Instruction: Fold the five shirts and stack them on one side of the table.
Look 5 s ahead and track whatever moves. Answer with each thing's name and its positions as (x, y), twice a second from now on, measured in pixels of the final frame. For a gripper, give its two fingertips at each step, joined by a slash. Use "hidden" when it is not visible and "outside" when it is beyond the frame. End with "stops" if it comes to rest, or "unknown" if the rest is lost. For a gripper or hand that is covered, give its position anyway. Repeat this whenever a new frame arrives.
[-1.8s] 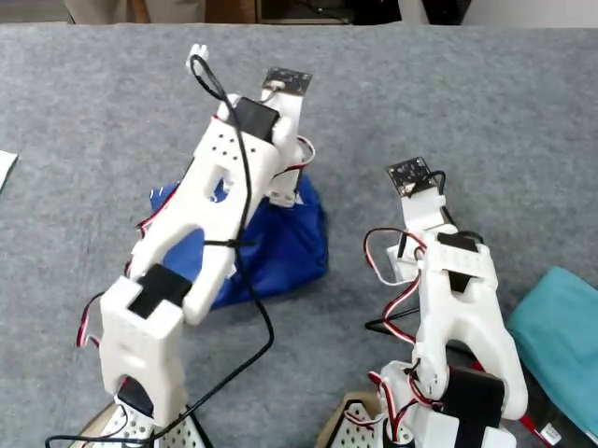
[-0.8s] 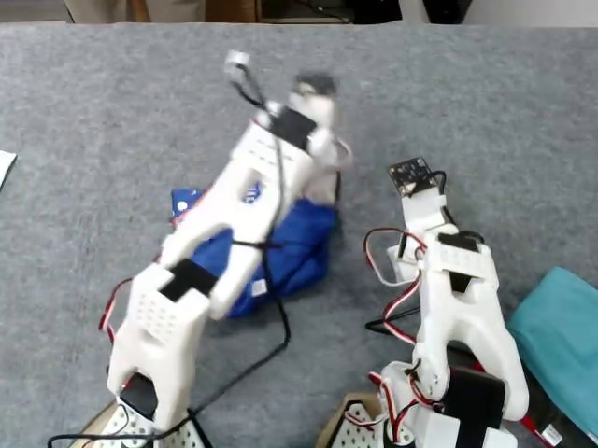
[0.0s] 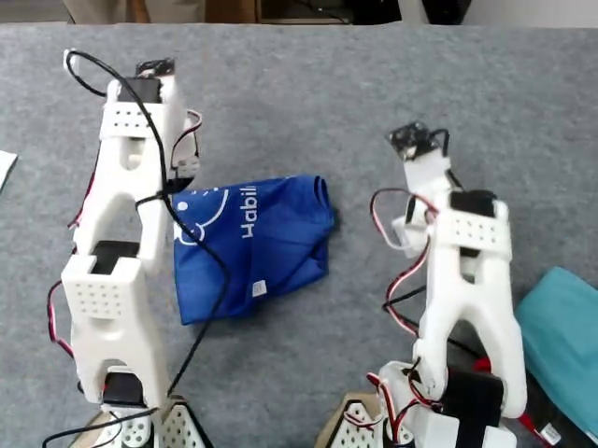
left gripper: (164, 193)/(183, 191) (168, 208)/(182, 205) (166, 213)/(174, 211) (143, 212)/(155, 209) (78, 233)/(96, 227) (64, 249)/(81, 241) stops
right gripper: (414, 249)/(425, 246) (420, 248)/(431, 243) (408, 243)/(419, 237) (333, 209)/(343, 197) (241, 212)/(250, 199) (227, 230)/(236, 216) (245, 235)/(253, 221) (234, 230)/(243, 216) (225, 229)/(233, 216) (263, 233)/(270, 222) (304, 267)/(311, 257)

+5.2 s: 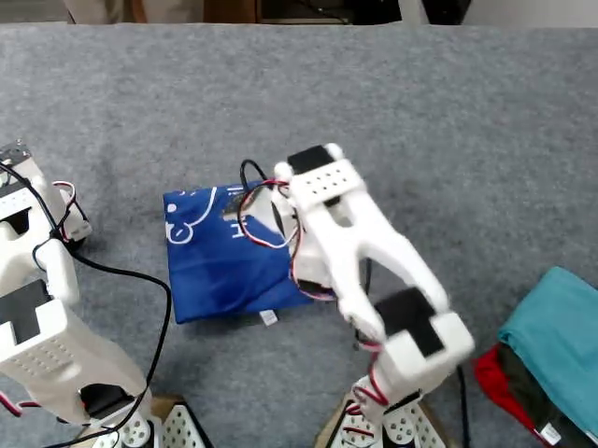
right gripper: (319, 290)/(325, 281) (279, 214)/(291, 199) (288, 232)/(297, 220) (296, 251)/(304, 241) (309, 246)/(318, 236) (317, 229)/(328, 217) (303, 196)/(317, 184) (312, 205)/(321, 196) (312, 204)/(319, 197) (301, 188)/(307, 181) (295, 174)/(302, 166)

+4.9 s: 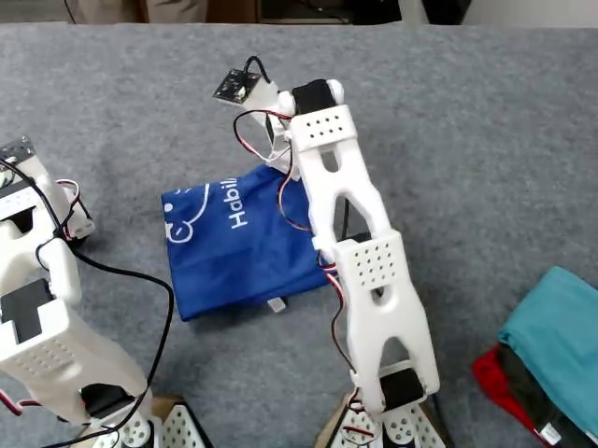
left gripper: (66, 247)/(84, 240) (84, 237)/(104, 230) (105, 230)/(126, 222) (135, 229)/(154, 223) (165, 229)/(182, 225) (164, 227)/(178, 224) (162, 225)/(175, 221) (157, 224)/(175, 217) (152, 223)/(176, 213) (158, 221)/(180, 211) (170, 214)/(180, 209)
right gripper: (292, 175)/(298, 168) (307, 169)/(320, 156) (319, 176)/(337, 157) (321, 227)/(338, 210) (323, 279)/(338, 262) (333, 272)/(348, 256) (334, 267)/(350, 254) (324, 266)/(341, 257) (313, 265)/(332, 260) (309, 265)/(327, 261) (309, 267)/(318, 264)

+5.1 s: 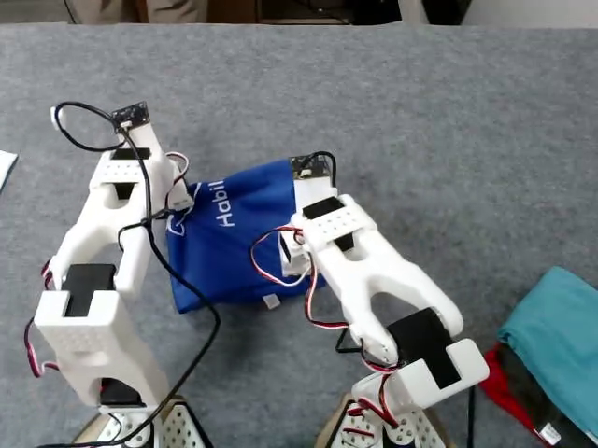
blue shirt with white print: (244, 237) (242, 238) (263, 226) (370, 216) (497, 244) (570, 295) (579, 308) (572, 334) (570, 333) stops
left gripper: (173, 212)/(179, 209) (174, 211)/(180, 208) (189, 195)/(195, 193) (297, 183)/(305, 183) (414, 200)/(421, 202) (507, 254)/(515, 258) (528, 277)/(535, 280) (516, 285)/(539, 277) (323, 211)/(348, 204) (131, 137)/(156, 130) outside
right gripper: (308, 268)/(316, 265) (306, 269)/(313, 266) (335, 246)/(342, 245) (436, 238)/(444, 241) (559, 288)/(566, 294) outside outside outside outside (417, 258)/(435, 257) (399, 250)/(416, 248)

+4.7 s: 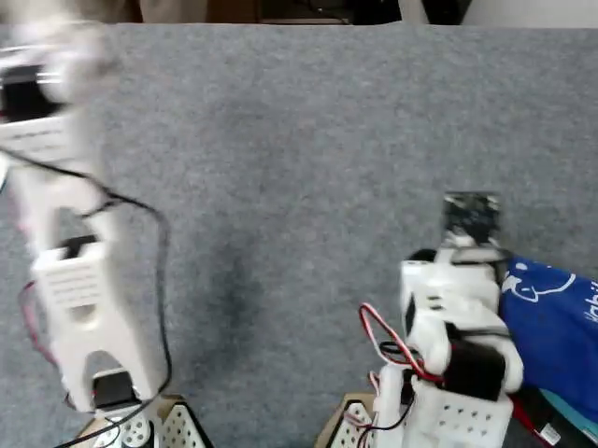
white shirt: (5, 168) (5, 168) (5, 168) (5, 171) (6, 179) (7, 187) (7, 189) (7, 189) (8, 191) (11, 194) (45, 197)
left gripper: (54, 107)/(79, 101) outside outside outside outside outside (161, 105)/(193, 101) outside outside outside (38, 196)/(46, 192)
right gripper: (417, 258)/(435, 257) (387, 245)/(403, 243) (358, 232)/(372, 229) (340, 224)/(353, 221) (341, 226)/(354, 222) (341, 227)/(354, 223) (372, 221)/(385, 218) (387, 218)/(400, 217) stops

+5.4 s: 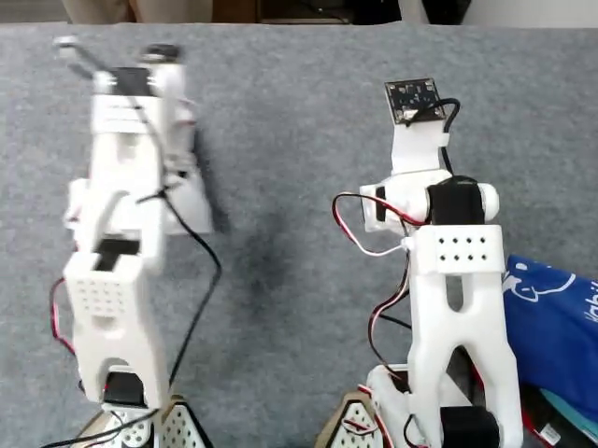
white shirt: (141, 193) (174, 219) (174, 219) (174, 219) (204, 217) (281, 211) (357, 204) stops
left gripper: (170, 182)/(178, 181) (194, 207)/(227, 216) outside outside outside outside (0, 313)/(13, 301) (11, 301)/(40, 291) (7, 306)/(36, 296) (13, 303)/(43, 293) (19, 300)/(50, 291)
right gripper: (390, 220)/(403, 218) (434, 216)/(447, 214) (333, 231)/(347, 223) (233, 246)/(248, 232) (218, 245)/(232, 228) (330, 217)/(343, 204) (442, 189)/(454, 180) (416, 154)/(436, 149) (316, 214)/(337, 197) (343, 193)/(358, 181) (369, 172)/(379, 166)

